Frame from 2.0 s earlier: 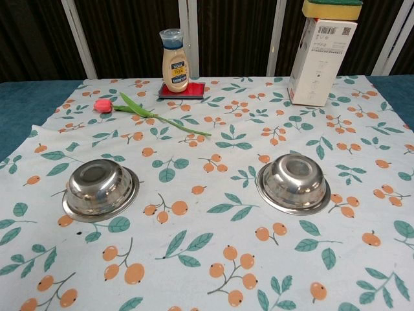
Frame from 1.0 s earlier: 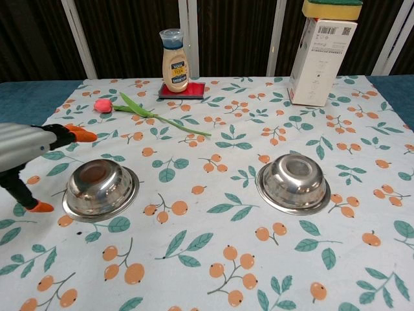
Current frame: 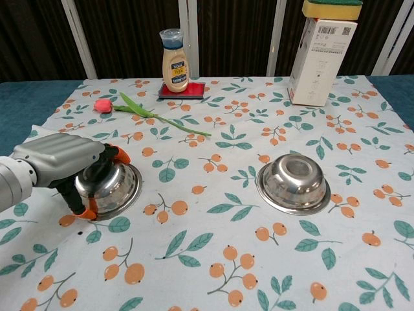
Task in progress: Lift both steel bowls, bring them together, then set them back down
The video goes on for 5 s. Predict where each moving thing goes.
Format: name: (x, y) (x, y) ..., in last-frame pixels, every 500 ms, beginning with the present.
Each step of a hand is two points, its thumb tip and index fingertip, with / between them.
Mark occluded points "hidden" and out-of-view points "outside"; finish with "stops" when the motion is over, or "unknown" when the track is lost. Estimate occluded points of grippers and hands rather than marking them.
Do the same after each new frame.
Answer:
steel bowl: (106, 189) (80, 142) hidden hidden (1, 124) (4, 128) (9, 131) (18, 124) (45, 103) (85, 67) (102, 22)
steel bowl: (294, 185) (294, 185) (294, 185) (294, 185) (294, 185) (292, 183) (291, 178) (296, 168) (304, 127) (322, 30) (342, 2)
left robot hand: (95, 216)/(128, 161) (71, 178)/(105, 108) outside outside (0, 160)/(15, 89) (0, 162)/(21, 93) (0, 164)/(27, 99) (9, 157)/(36, 91) (39, 135)/(63, 67) (86, 100)/(102, 31) (113, 54)/(114, 0)
right robot hand: outside outside (413, 204)/(389, 122) (349, 224)/(309, 146) (317, 213)/(281, 146) (304, 205)/(269, 145) (302, 204)/(267, 151) (309, 195)/(273, 144) (313, 154)/(283, 98) (321, 49)/(313, 0) (338, 0)/(333, 0)

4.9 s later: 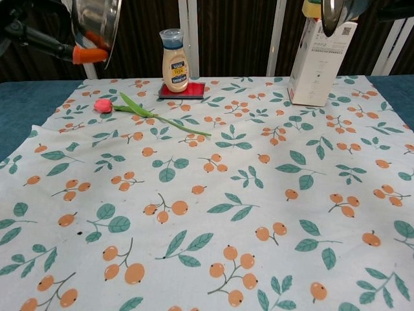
steel bowl: (96, 23) (128, 20) (169, 31) (204, 41) (216, 38) (211, 36) (204, 25) (214, 20) (223, 19) (209, 11) (163, 73)
steel bowl: (345, 1) (324, 7) (294, 19) (267, 28) (256, 28) (269, 21) (278, 21) (265, 19) (263, 13) (294, 4) (349, 72)
left robot hand: (106, 55)/(109, 0) (141, 52)/(139, 0) (178, 63)/(180, 0) (211, 75)/(214, 0) (226, 74)/(222, 0) (219, 72)/(221, 0) (214, 61)/(216, 0) (226, 52)/(229, 0) (235, 53)/(238, 0) (219, 44)/(224, 0) (162, 107)/(181, 41)
right robot hand: (342, 0)/(336, 0) (322, 0)/(316, 0) (294, 0)/(286, 0) (268, 1)/(260, 0) (253, 0)/(248, 0) (266, 0)/(261, 0) (277, 0)/(270, 0) (265, 0)/(258, 0) (262, 0)/(256, 0) (293, 0)/(284, 0) (355, 91)/(331, 47)

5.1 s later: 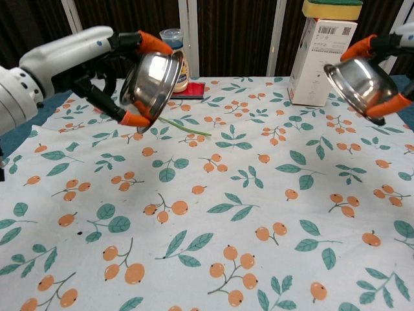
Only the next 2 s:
steel bowl: (152, 89) (134, 144) (132, 171) (138, 184) (138, 184)
steel bowl: (361, 90) (362, 153) (350, 181) (341, 185) (337, 187)
left robot hand: (149, 123)/(171, 52) (128, 173)/(155, 108) (122, 190)/(152, 121) (124, 185)/(153, 113) (122, 178)/(151, 102)
right robot hand: (368, 113)/(342, 59) (377, 181)/(338, 125) (368, 207)/(325, 151) (361, 208)/(318, 145) (354, 203)/(316, 135)

